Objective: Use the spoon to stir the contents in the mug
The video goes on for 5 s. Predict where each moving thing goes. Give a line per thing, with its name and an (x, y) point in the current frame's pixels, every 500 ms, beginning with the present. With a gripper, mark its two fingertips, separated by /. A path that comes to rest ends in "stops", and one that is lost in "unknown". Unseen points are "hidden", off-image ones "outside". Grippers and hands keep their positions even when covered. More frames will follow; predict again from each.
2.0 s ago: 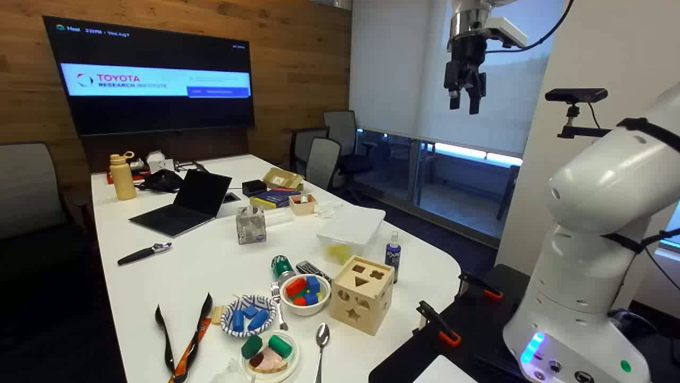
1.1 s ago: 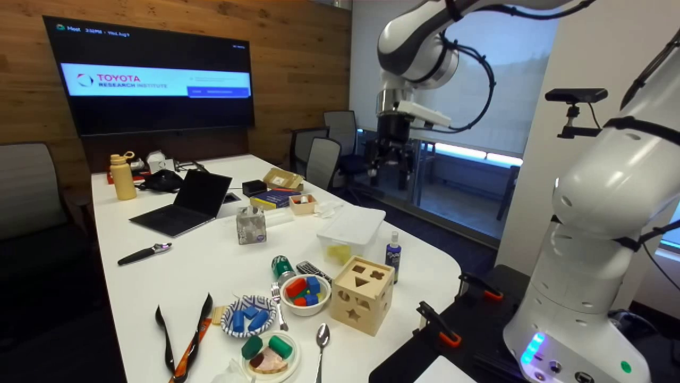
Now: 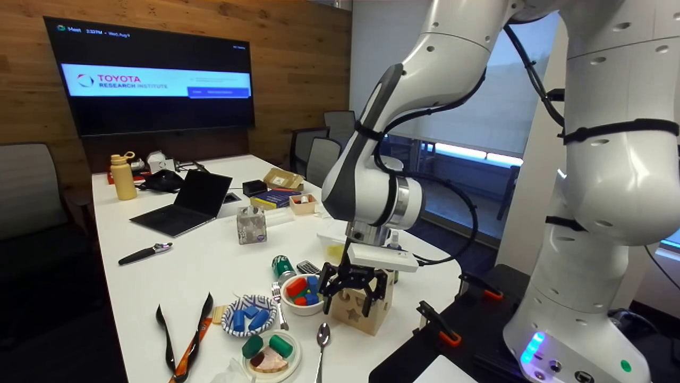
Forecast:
gripper: (364, 313)/(328, 311) (349, 328)/(316, 327) (344, 345)/(315, 345) (340, 354)/(311, 355) (330, 359)/(316, 360) (321, 362)/(319, 362) (318, 364)/(317, 364) (324, 370)/(315, 370) (332, 368)/(309, 372) (335, 375)/(310, 381) (326, 379)/(319, 381)

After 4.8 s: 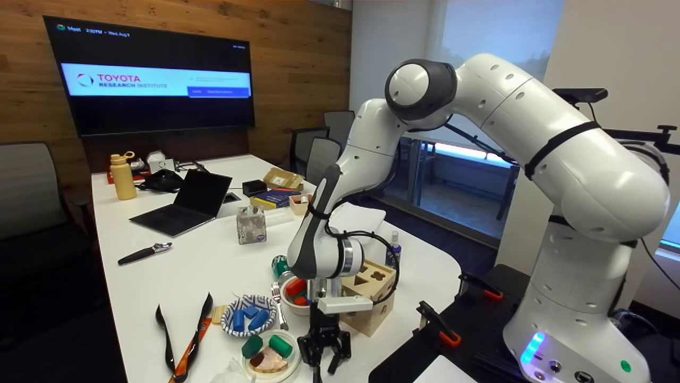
gripper: (332, 379)/(318, 382) (321, 379)/(319, 379) (321, 381)/(319, 381) (329, 377)/(309, 381) (323, 370)/(291, 376) (319, 363)/(285, 371) (339, 358)/(308, 372) (344, 361)/(313, 375) (341, 371)/(325, 379) (333, 374)/(330, 375) (333, 374)/(330, 375)

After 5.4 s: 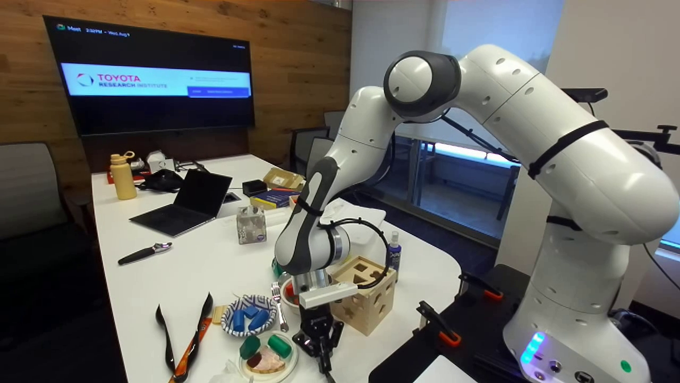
metal spoon: (322, 359) (313, 332) (322, 301) (326, 304) (318, 302) (313, 303) (311, 301) (315, 299) (319, 299) (312, 303) (305, 297)
gripper: (328, 370)/(324, 371) (317, 337)/(313, 339) (327, 307)/(324, 308) (332, 312)/(329, 313) (324, 309)/(321, 310) (319, 309)/(316, 310) (316, 305)/(313, 307) (320, 301)/(318, 302) (328, 305)/(325, 307) (319, 310)/(316, 312) (312, 302)/(309, 303)

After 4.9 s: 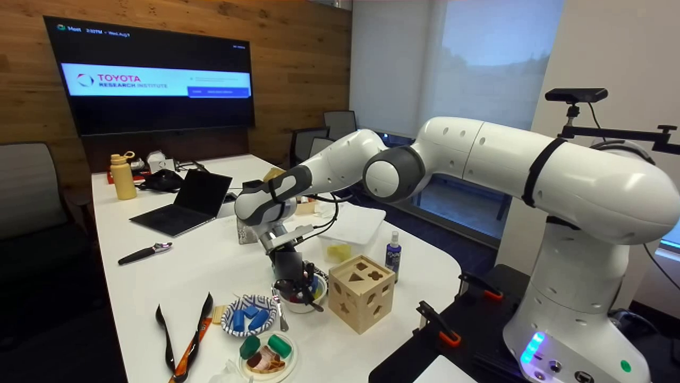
metal spoon: (304, 298) (311, 294) (315, 293) (312, 296) (310, 300) (305, 304) (298, 308) (291, 313) (310, 329) (333, 342) (339, 349)
gripper: (311, 303)/(308, 305) (318, 298)/(315, 300) (327, 300)/(324, 303) (325, 308)/(323, 311) (317, 311)/(314, 313) (310, 300)/(307, 302) (299, 300)/(296, 303) (294, 315)/(291, 318) (313, 334)/(310, 336) (343, 346)/(340, 348) (349, 350)/(343, 354)

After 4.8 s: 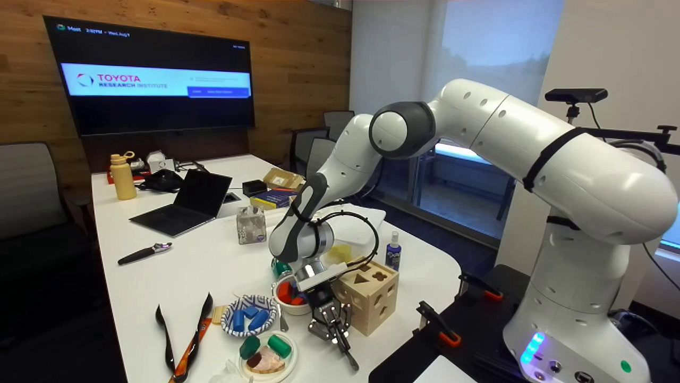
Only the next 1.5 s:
gripper: (348, 350)/(344, 352) (351, 346)/(336, 355) (338, 320)/(308, 335) (329, 271)/(301, 287)

